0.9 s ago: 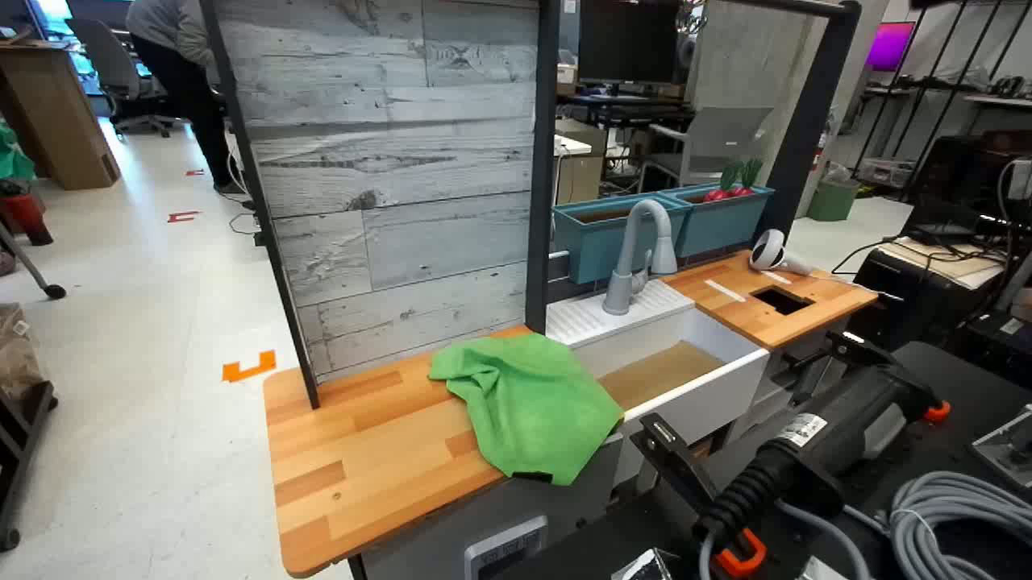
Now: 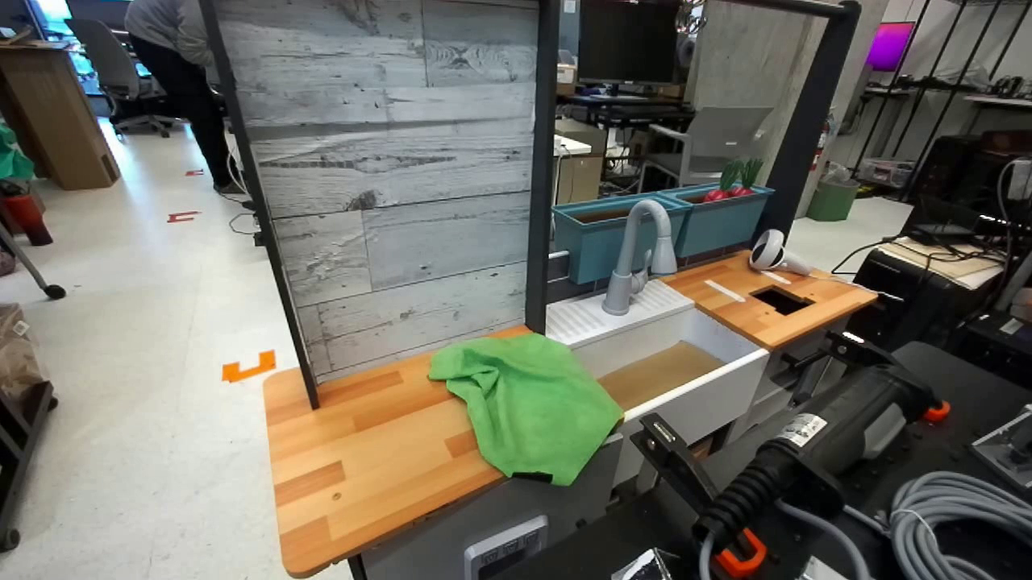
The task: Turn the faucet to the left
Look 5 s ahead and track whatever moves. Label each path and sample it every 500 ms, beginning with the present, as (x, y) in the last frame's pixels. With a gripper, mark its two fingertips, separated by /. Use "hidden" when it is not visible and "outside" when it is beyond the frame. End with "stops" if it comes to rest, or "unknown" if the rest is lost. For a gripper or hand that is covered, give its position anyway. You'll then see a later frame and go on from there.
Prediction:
gray toy faucet: (640, 256) (640, 256) (640, 256) (640, 256) (640, 256) (640, 256) (640, 256) (637, 256) (629, 256) (613, 255) (613, 255)
black robot gripper: outside (759, 34)/(837, 39) (742, 73)/(810, 77) (697, 137)/(759, 141) (678, 202)/(734, 202) (670, 218)/(711, 218) (662, 235)/(688, 235) (651, 243)/(669, 243) (635, 242)/(655, 243) (567, 218)/(584, 226) (540, 179)/(566, 205)

